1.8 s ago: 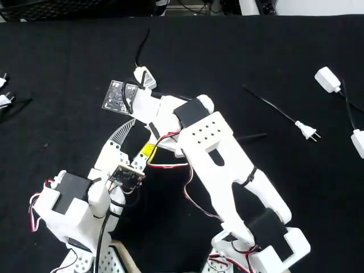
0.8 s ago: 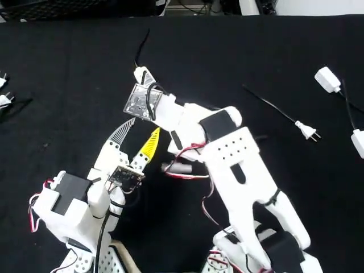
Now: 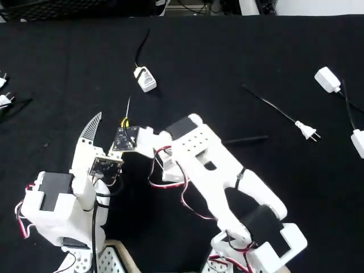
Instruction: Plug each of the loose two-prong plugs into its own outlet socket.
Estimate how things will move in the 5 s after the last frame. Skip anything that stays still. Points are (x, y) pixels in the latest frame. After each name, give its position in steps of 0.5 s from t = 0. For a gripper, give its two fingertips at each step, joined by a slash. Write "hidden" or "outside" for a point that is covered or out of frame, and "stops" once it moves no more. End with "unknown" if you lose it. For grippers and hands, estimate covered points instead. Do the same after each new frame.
left gripper: (102, 111)/(127, 116) (102, 111)/(127, 116) (102, 111)/(127, 116) (103, 111)/(128, 116) (116, 114)/(141, 121) (138, 118)/(162, 129) (146, 117)/(168, 130) (144, 117)/(167, 129) (133, 116)/(157, 125) (110, 112)/(135, 117) (109, 114)/(134, 121)
right gripper: (175, 176)/(180, 160) (177, 178)/(180, 163) (176, 176)/(179, 165) (178, 167)/(180, 159) (176, 153)/(179, 145) (170, 145)/(175, 137) (173, 136)/(178, 128) (171, 130)/(177, 122) (173, 138)/(179, 130) (179, 168)/(184, 160) (182, 176)/(187, 168)

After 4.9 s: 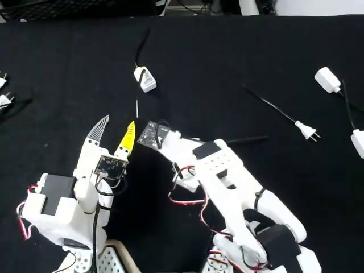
left gripper: (109, 114)/(134, 121) (109, 114)/(134, 121) (109, 114)/(134, 121) (112, 115)/(136, 121) (119, 116)/(144, 124) (127, 117)/(151, 126) (133, 119)/(158, 129) (139, 120)/(163, 131) (141, 118)/(165, 130) (141, 118)/(165, 129) (134, 116)/(158, 126)
right gripper: (181, 176)/(187, 168) (183, 178)/(188, 170) (184, 179)/(189, 171) (183, 175)/(188, 167) (174, 165)/(180, 157) (166, 155)/(172, 147) (164, 150)/(170, 143) (164, 147)/(170, 139) (164, 140)/(171, 134) (173, 138)/(180, 131) (166, 140)/(173, 134)

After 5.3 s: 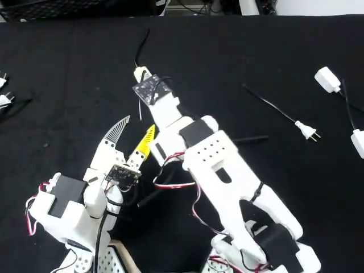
white two-prong plug with black cord: hidden hidden (158, 106) hidden hidden hidden (154, 113) (155, 115) (155, 113) (154, 106) (153, 104)
left gripper: (130, 115)/(155, 124) (132, 116)/(156, 125) (134, 116)/(158, 125) (134, 117)/(158, 126) (134, 117)/(158, 126) (134, 117)/(158, 126) (134, 117)/(158, 126) (136, 118)/(148, 123) (135, 117)/(145, 119) (135, 117)/(145, 119) (142, 119)/(151, 123)
right gripper: (162, 141)/(169, 135) (169, 124)/(177, 120) (162, 111)/(170, 107) (157, 116)/(165, 112) (156, 120)/(165, 116) (154, 119)/(162, 115) (151, 118)/(159, 113) (152, 119)/(160, 115) (152, 118)/(160, 113) (151, 111)/(159, 106) (150, 109)/(158, 104)

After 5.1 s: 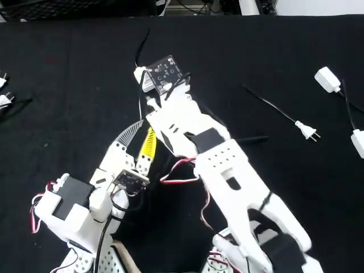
white two-prong plug with black cord: (152, 104) (157, 115) (159, 122) (158, 127) (155, 127) (157, 122) (161, 117) (161, 116) (158, 109) (155, 114) (152, 122)
left gripper: (143, 119)/(153, 123) (149, 118)/(158, 123) (154, 117)/(163, 122) (153, 121)/(161, 125) (150, 123)/(159, 127) (154, 124)/(162, 128) (159, 125)/(167, 129) (163, 132)/(173, 138) (161, 132)/(173, 138) (163, 137)/(174, 142) (166, 144)/(176, 148)
right gripper: (150, 109)/(158, 104) (155, 120)/(162, 114) (158, 127)/(164, 121) (156, 132)/(163, 125) (154, 132)/(160, 125) (156, 127)/(163, 121) (159, 122)/(167, 116) (159, 121)/(166, 115) (156, 114)/(163, 108) (153, 119)/(160, 112) (150, 126)/(157, 120)

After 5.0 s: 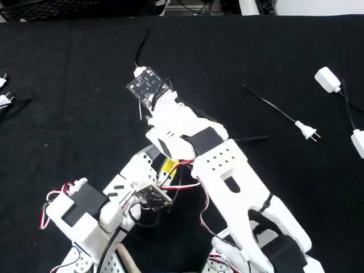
white two-prong plug with black cord: (152, 122) (157, 119) (156, 118) (156, 115) (158, 112) (177, 103) hidden hidden (175, 180) (183, 184) (183, 184)
left gripper: (166, 144)/(176, 148) (162, 136)/(172, 140) (160, 136)/(171, 139) (159, 134)/(168, 137) (157, 130)/(162, 132) (147, 120)/(150, 121) (136, 114)/(138, 115) (138, 119)/(140, 120) (128, 117)/(130, 118) (110, 113)/(112, 114) (114, 116)/(115, 117)
right gripper: (150, 126)/(157, 120) (155, 124)/(162, 118) (155, 122)/(161, 116) (155, 120)/(162, 114) (156, 117)/(163, 111) (172, 113)/(180, 108) (163, 143)/(170, 137) (145, 148)/(155, 139) (154, 149)/(170, 136) (169, 162)/(185, 151) (164, 185)/(179, 173)

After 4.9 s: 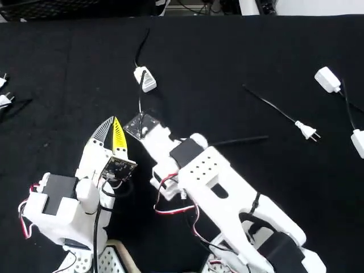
left gripper: (114, 116)/(115, 117) (114, 116)/(115, 117) (114, 116)/(115, 117) (114, 116)/(115, 117) (114, 116)/(115, 117) (119, 115)/(121, 115) (131, 111)/(134, 112) (143, 108)/(146, 109) (154, 108)/(156, 109) (155, 110)/(158, 111) (153, 106)/(155, 107)
right gripper: (163, 184)/(177, 172) (170, 190)/(184, 177) (174, 188)/(187, 176) (174, 176)/(185, 167) (174, 165)/(183, 157) (173, 157)/(180, 151) (168, 157)/(175, 150) (165, 156)/(172, 149) (167, 155)/(174, 148) (174, 150)/(181, 144) (192, 143)/(200, 138)

